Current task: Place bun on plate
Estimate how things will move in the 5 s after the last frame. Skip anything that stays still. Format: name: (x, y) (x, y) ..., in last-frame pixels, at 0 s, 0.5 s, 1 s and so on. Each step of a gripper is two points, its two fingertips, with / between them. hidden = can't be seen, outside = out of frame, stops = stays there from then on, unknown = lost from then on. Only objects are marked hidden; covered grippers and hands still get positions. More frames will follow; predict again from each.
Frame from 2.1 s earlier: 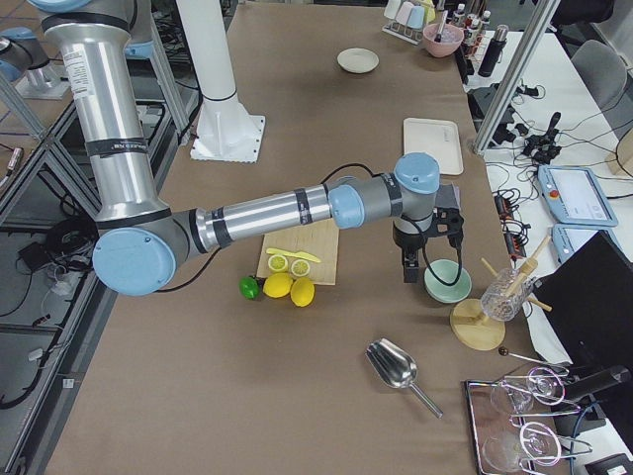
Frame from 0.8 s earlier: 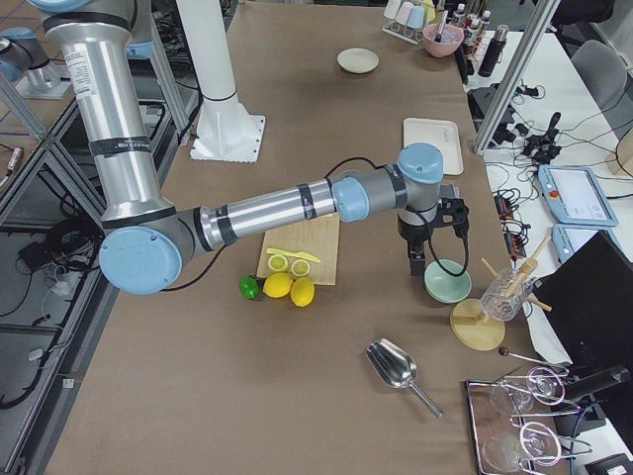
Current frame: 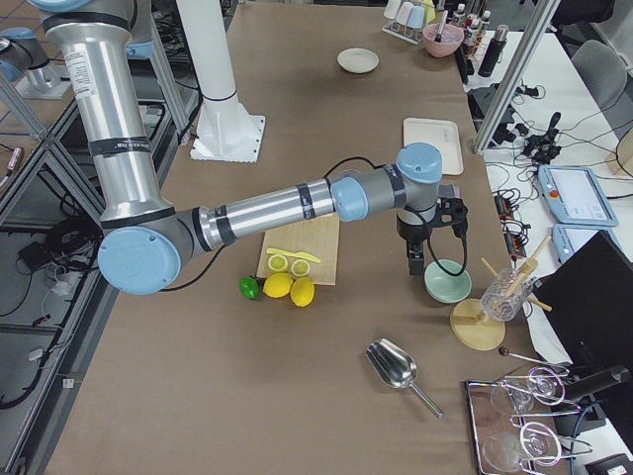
round cream plate: (357, 60) (357, 60) (357, 60) (357, 60) (357, 60) (357, 60) (360, 59) (365, 57) (376, 51) (388, 57) (385, 83)
robot's left gripper: outside (382, 1)/(382, 8) (377, 27)/(374, 34) (373, 40)/(369, 47) (371, 50)/(366, 56) (367, 54)/(363, 59) (365, 55)/(362, 58) (368, 51)/(368, 51) (378, 40)/(377, 40) (391, 43)/(391, 43) (390, 75)/(390, 75)
robot's right gripper: (411, 243)/(414, 273) (411, 241)/(415, 271) (412, 241)/(416, 271) (412, 240)/(416, 271) (417, 235)/(421, 265) (419, 232)/(424, 262) (418, 232)/(423, 262) (419, 231)/(424, 261) (419, 226)/(424, 256) stops

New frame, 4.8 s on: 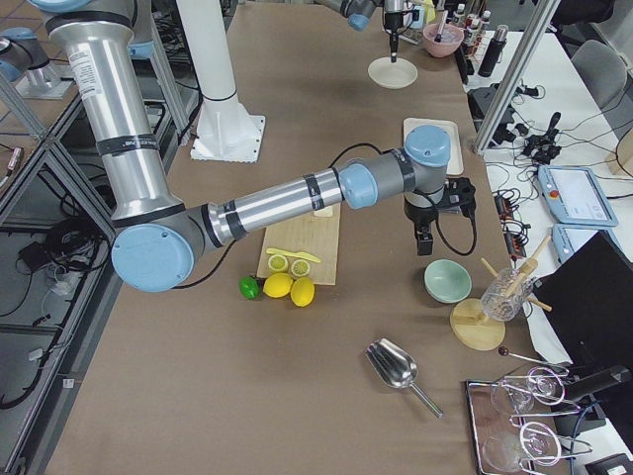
round cream plate: (393, 72) (371, 103) (351, 132) (345, 137) (340, 143) stops
robot's left gripper: (393, 61)/(393, 61) (379, 97)/(379, 97) (355, 119)/(355, 119) (345, 123)/(345, 124) (356, 104)/(352, 109) (375, 75)/(370, 80) (386, 57)/(382, 63) (385, 51)/(382, 57) (385, 50)/(381, 56) (386, 48)/(382, 54) (385, 45)/(382, 50)
robot's right gripper: (417, 223)/(422, 253) (417, 224)/(422, 254) (417, 223)/(422, 253) (416, 222)/(421, 252) (416, 211)/(422, 240) (404, 189)/(408, 215) (376, 188)/(378, 212) (353, 187)/(356, 209) (339, 190)/(341, 210) (331, 202)/(333, 221) (329, 200)/(331, 218)

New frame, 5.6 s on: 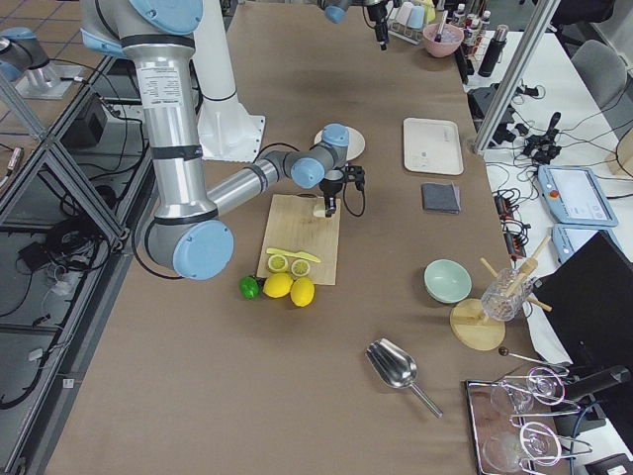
pale bun: (322, 210) (327, 204) (348, 161) (351, 149) (351, 146) (350, 144) (350, 144) hidden hidden hidden (350, 144)
robot's left gripper: (386, 44)/(383, 50) (386, 46)/(383, 52) (383, 52)/(380, 58) (382, 54)/(379, 60) (382, 55)/(379, 61) (382, 55)/(380, 62) (384, 53)/(382, 59) (400, 30)/(399, 38) outside/(416, 8) outside outside
robot's right gripper: (328, 206)/(329, 218) (331, 205)/(332, 207) (353, 165)/(354, 167) (358, 139)/(358, 141) (351, 139)/(352, 140) (343, 129)/(348, 138) (344, 121)/(354, 138) (376, 138)/(385, 158) (403, 168)/(413, 191) (413, 204)/(425, 230) (414, 229)/(427, 256)

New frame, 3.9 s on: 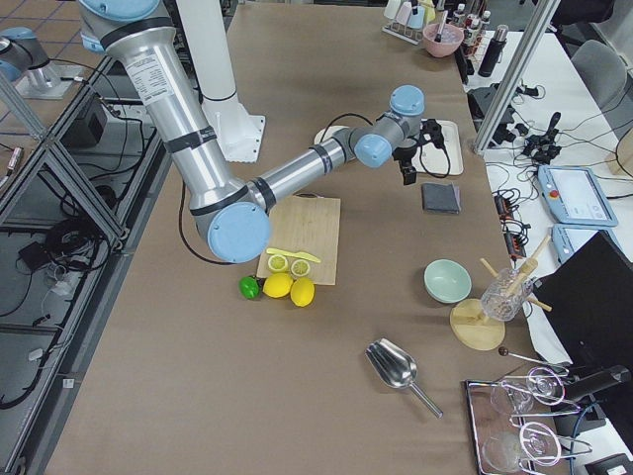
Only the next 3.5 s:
robot's left gripper: (411, 9)/(413, 16) outside outside outside outside stops
robot's right gripper: (396, 159)/(405, 182) (412, 195)/(424, 220) (415, 222)/(428, 249) (410, 243)/(422, 272) (404, 258)/(414, 288) (413, 255)/(422, 285) stops

